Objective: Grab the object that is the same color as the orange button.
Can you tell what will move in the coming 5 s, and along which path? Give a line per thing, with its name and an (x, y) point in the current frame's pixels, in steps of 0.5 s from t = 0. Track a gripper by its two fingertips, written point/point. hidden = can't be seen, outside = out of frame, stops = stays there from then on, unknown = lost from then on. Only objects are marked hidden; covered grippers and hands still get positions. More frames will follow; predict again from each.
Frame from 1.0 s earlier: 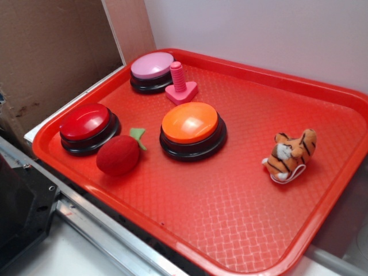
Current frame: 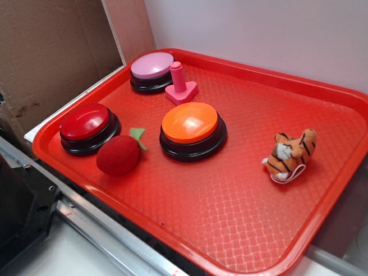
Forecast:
orange plush tiger: (290, 155) (290, 155) (290, 155) (290, 155) (290, 155) (291, 155) (292, 155) (289, 140) (248, 96) (207, 53) (183, 27)
robot's right gripper: outside outside (195, 10)/(238, 22) (222, 68)/(260, 88) (223, 70)/(261, 90) (234, 119)/(270, 140) (264, 138)/(300, 163) (285, 148)/(314, 169) (267, 148)/(283, 162) (211, 77)/(227, 87) (159, 25)/(177, 31)

